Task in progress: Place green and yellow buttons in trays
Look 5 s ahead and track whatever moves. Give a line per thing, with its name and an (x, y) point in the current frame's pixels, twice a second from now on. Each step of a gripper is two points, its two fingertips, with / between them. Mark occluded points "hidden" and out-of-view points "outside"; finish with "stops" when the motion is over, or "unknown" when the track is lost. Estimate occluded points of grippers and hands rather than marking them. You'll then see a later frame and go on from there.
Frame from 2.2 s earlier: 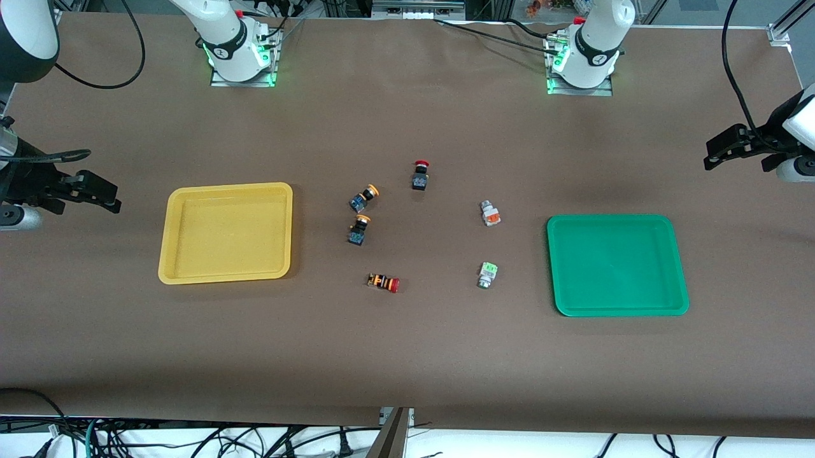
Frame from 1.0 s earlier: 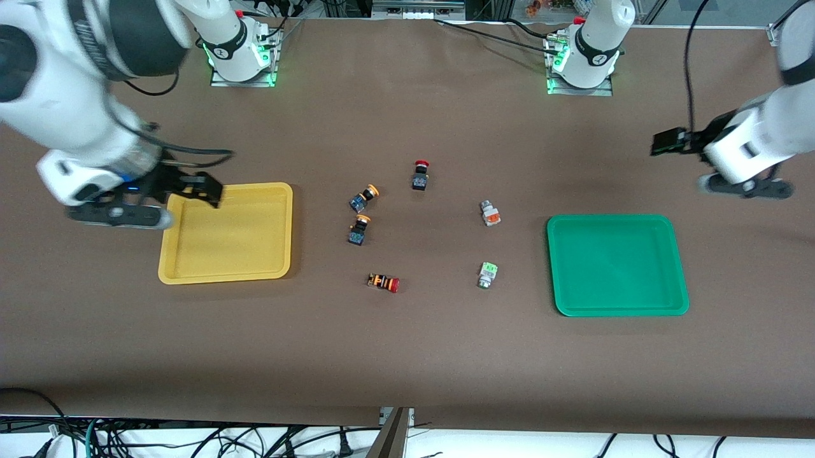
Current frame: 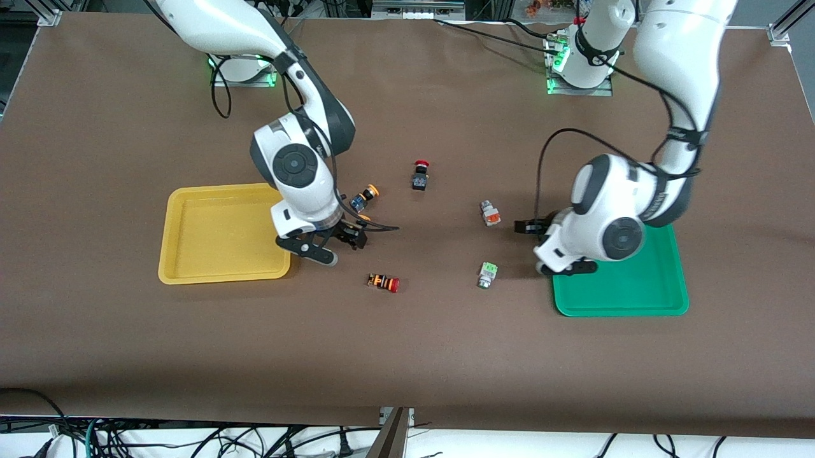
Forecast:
yellow-capped black button: (358, 229) hidden hidden hidden (339, 229) hidden hidden hidden hidden (253, 235) (253, 235)
white and orange button: (490, 212) (490, 212) hidden hidden hidden hidden hidden hidden (587, 260) stops
robot's left gripper: (523, 224)/(557, 223) (489, 225)/(520, 218) (474, 214)/(503, 206) (482, 214)/(495, 210) (522, 219)/(537, 216) (586, 242)/(602, 244) (578, 252)/(604, 261) (535, 259)/(570, 274) (471, 260)/(502, 273) (473, 266)/(503, 278) (484, 271)/(498, 276)
robot's right gripper: (321, 234)/(354, 246) (341, 237)/(371, 250) (349, 236)/(375, 248) (355, 238)/(368, 243) (349, 240)/(363, 246) (285, 245)/(301, 248) (251, 250)/(267, 250) (234, 245)/(250, 245) (225, 242)/(256, 241) (264, 228)/(294, 237) (315, 204)/(338, 222)

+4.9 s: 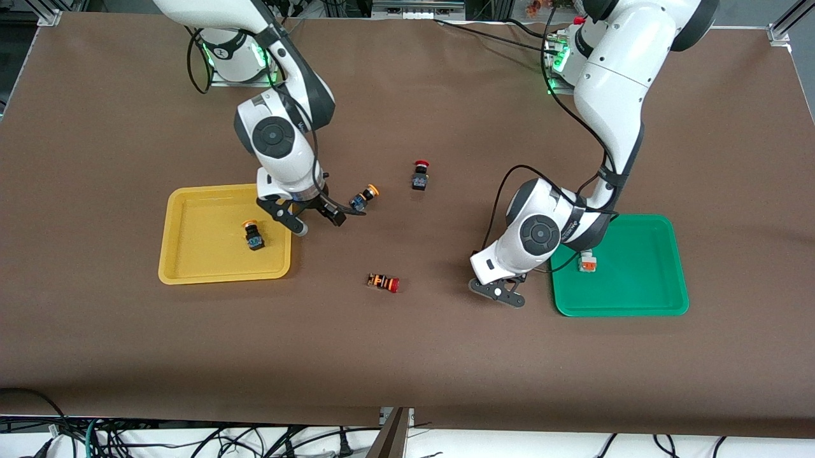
yellow-capped black button: (364, 198) (364, 198) (364, 198) (364, 201) (363, 204) (338, 208) (282, 214) (241, 223) (223, 228) stops
robot's left gripper: (483, 271)/(496, 276) (557, 265)/(573, 270) (624, 251)/(638, 259) (619, 249)/(640, 264) (648, 209)/(689, 225) (688, 169)/(745, 172) (691, 153)/(743, 154) stops
robot's right gripper: (312, 205)/(335, 223) (331, 197)/(350, 219) (345, 192)/(360, 215) (354, 192)/(368, 216) (362, 203)/(368, 213) (346, 208)/(353, 216) (283, 211)/(294, 216) (227, 222)/(240, 221) (220, 231)/(232, 229) (217, 235)/(229, 230) (221, 238)/(232, 234)

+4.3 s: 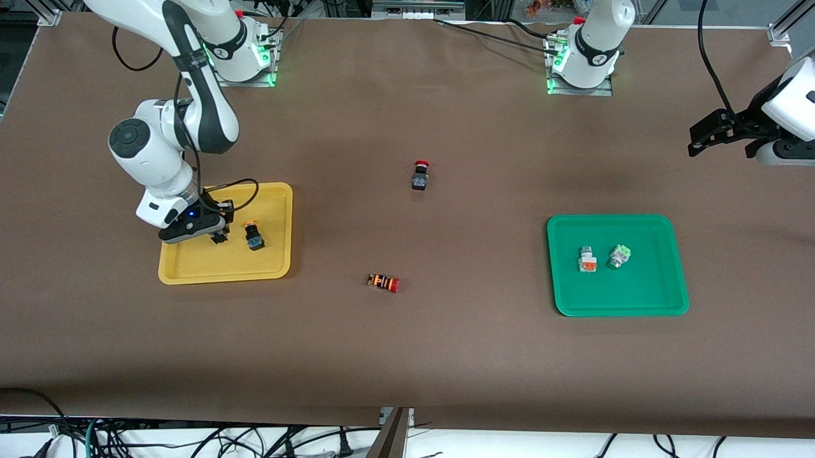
robot's right gripper: (214, 235)/(227, 231) (222, 237)/(233, 232) (219, 240)/(231, 235) (206, 243)/(236, 232) (166, 248)/(196, 234) (141, 247)/(175, 235) (134, 237)/(173, 230) (144, 239)/(186, 234) (145, 239)/(191, 235) (109, 215)/(155, 214) (71, 175)/(114, 176)

